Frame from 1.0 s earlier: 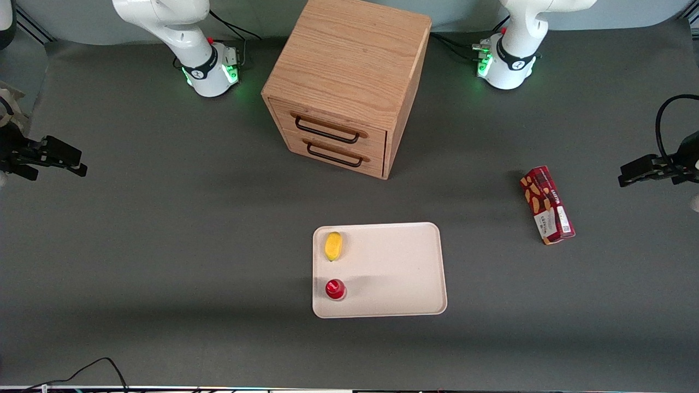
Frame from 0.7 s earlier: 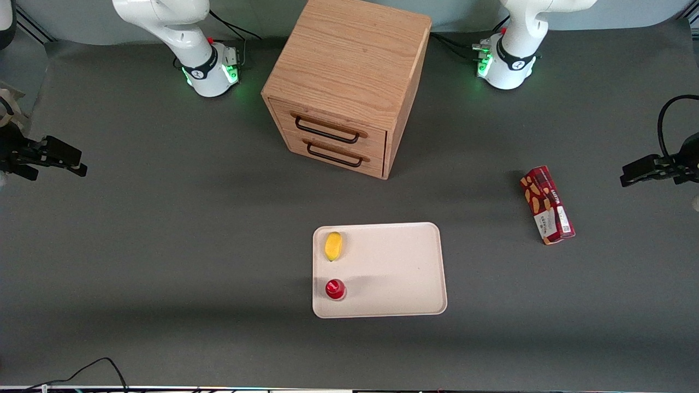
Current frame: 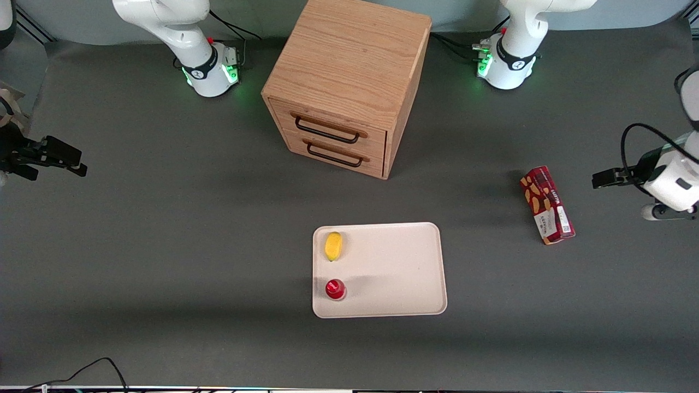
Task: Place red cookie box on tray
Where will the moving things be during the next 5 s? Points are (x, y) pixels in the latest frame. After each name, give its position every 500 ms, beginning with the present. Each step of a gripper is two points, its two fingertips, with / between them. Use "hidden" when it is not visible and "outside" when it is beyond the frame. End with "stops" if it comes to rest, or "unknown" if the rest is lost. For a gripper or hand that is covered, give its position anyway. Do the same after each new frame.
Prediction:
red cookie box: (547, 205) (547, 205) (547, 205) (551, 200) (555, 181) (518, 180) (481, 198) (445, 235) (419, 261) stops
gripper: (596, 184)/(636, 180) (566, 196)/(598, 191) (545, 210)/(573, 204) (548, 212)/(554, 211) (589, 171)/(593, 171) (583, 162)/(588, 161) (458, 227)/(462, 226) (427, 266)/(431, 265) (422, 270)/(426, 269) (416, 273)/(434, 268) (415, 260)/(446, 249)

